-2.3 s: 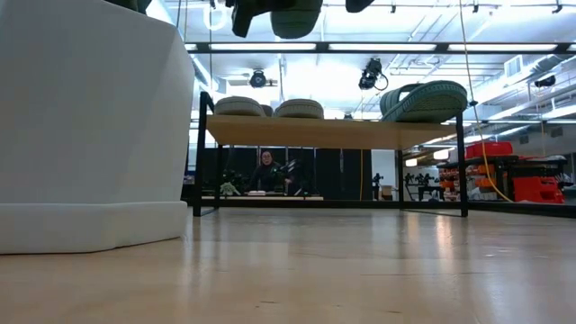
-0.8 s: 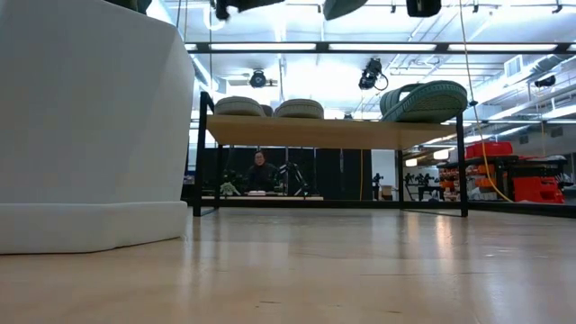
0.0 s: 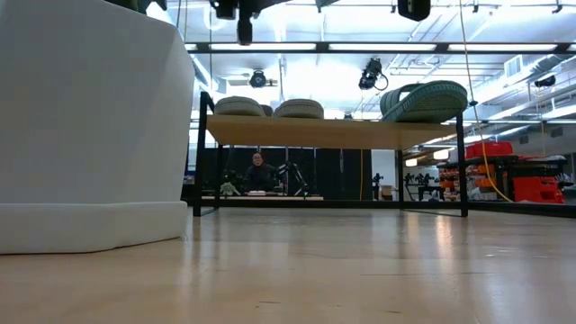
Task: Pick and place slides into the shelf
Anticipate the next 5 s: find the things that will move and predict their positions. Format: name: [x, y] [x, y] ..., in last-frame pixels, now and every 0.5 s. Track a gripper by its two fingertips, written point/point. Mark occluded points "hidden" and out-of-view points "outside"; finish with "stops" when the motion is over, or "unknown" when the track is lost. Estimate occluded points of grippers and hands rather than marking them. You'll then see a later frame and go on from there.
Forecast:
green slide sandal: [328, 0] [316, 0] [304, 0] [314, 1] [324, 1] [328, 2] [325, 3] [321, 3] stops
robot's left gripper: [300, 1]/outside [298, 12]/outside [294, 15]/outside [296, 10]/outside outside [299, 7]/outside outside [312, 7]/outside [311, 8]/outside stops
robot's right gripper: outside outside outside outside outside/[331, 8] outside outside/[328, 2] outside/[318, 7] outside/[316, 1] outside/[317, 5] outside/[341, 12]

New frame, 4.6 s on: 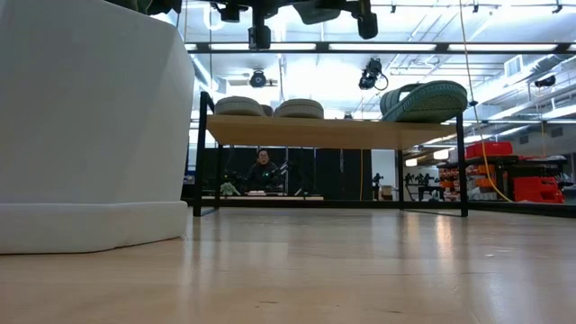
green slide sandal: [317, 4] [320, 5] [334, 16] [349, 27] [359, 38] [362, 53] [364, 67] [366, 76] [373, 83] [373, 89] [373, 90]
robot's left gripper: [309, 4]/outside [307, 9]/[307, 2] [305, 20]/[305, 13] outside [348, 31]/[349, 24] [349, 48]/[350, 41] [354, 61]/[356, 54] [352, 70]/[354, 64] [359, 80]/[362, 74] [359, 91]/[362, 83] [358, 93]/[361, 86]
robot's right gripper: outside/[316, 4] outside/[353, 11] outside/[435, 20] outside/[433, 26] outside/[459, 22] [446, 2]/[457, 24] [445, 3]/[456, 25] [445, 3]/[457, 25] [444, 3]/[456, 25] [440, 7]/[452, 28] [440, 7]/[452, 28]

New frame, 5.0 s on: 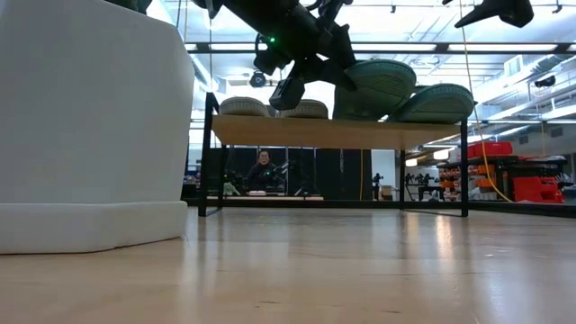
robot's left gripper: [358, 93]/[361, 86] [357, 92]/[360, 86] [355, 85]/[358, 79] [354, 87]/[357, 81] [355, 93]/[363, 77] [361, 99]/[370, 83] [359, 108]/[372, 82] [361, 110]/[378, 79] [374, 90]/[386, 65] [367, 103]/[381, 76] [366, 107]/[389, 66]

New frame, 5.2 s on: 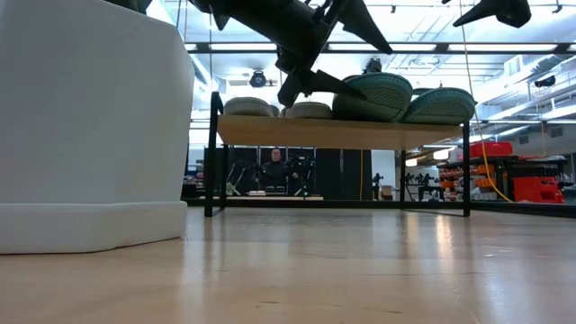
robot's left gripper: [370, 103]/[393, 60] [349, 90]/[367, 64] [339, 91]/[340, 90] [335, 96]/[336, 95] [343, 96]/[344, 96] [348, 90]/[348, 89] [349, 91]/[349, 90] [333, 109]/[333, 109] stops

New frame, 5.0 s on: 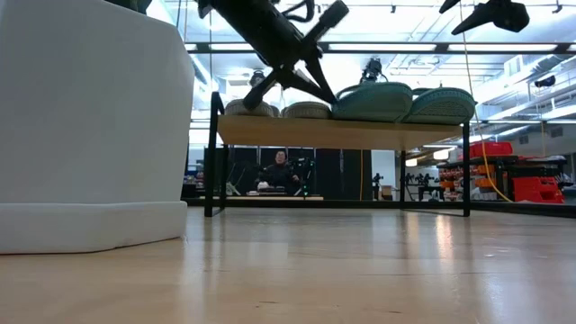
robot's left gripper: [337, 107]/[337, 107] [343, 106]/[344, 106] [315, 45]/[315, 44] outside outside outside outside outside outside outside outside
robot's right gripper: [438, 14]/[450, 35] [439, 15]/[452, 35] [442, 15]/[453, 35] [492, 10]/[493, 12] outside [530, 12]/[530, 12] outside outside outside [471, 8]/[471, 8] [468, 47]/[468, 47]

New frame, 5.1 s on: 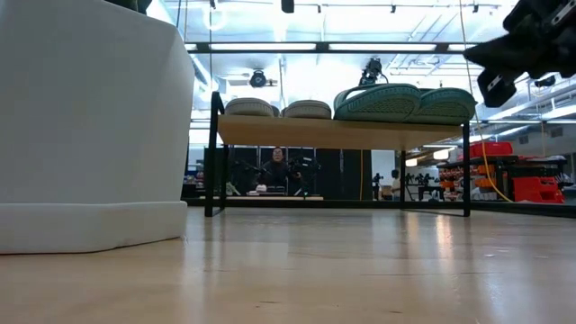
robot's right gripper: [467, 52]/[467, 52] [466, 26]/[465, 26] [464, 27]/[464, 27] [463, 29]/[463, 30] [463, 30]/[463, 30] [464, 32]/[464, 32] [473, 29]/[473, 29] [471, 37]/[469, 40] stops

